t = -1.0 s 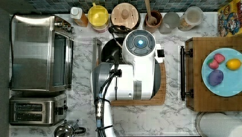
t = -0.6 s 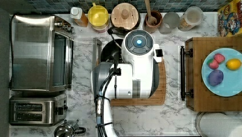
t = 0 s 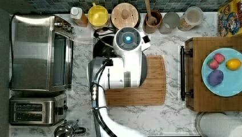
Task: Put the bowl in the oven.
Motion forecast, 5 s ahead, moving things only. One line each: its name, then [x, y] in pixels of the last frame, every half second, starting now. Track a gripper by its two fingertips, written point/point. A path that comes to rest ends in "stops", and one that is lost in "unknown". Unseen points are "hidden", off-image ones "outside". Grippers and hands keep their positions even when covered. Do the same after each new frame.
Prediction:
black bowl: [111, 53] [96, 59] [87, 60] [81, 59] [75, 59] [69, 59] [64, 58] [58, 58] [53, 58] [50, 57] [48, 56]
gripper: [125, 59]/[122, 58] [109, 63]/[105, 62] [102, 67]/[99, 67] [95, 58]/[92, 58] [92, 60]/[89, 60] [85, 64]/[81, 63] [77, 62]/[74, 61] [67, 63]/[64, 62] [66, 63]/[63, 62] [68, 63]/[59, 57] [70, 60]/[61, 55]

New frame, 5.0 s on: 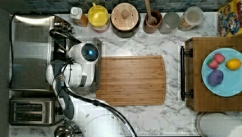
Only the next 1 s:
gripper: [70, 60]/[61, 55] [73, 60]/[64, 54] [80, 56]/[71, 49]

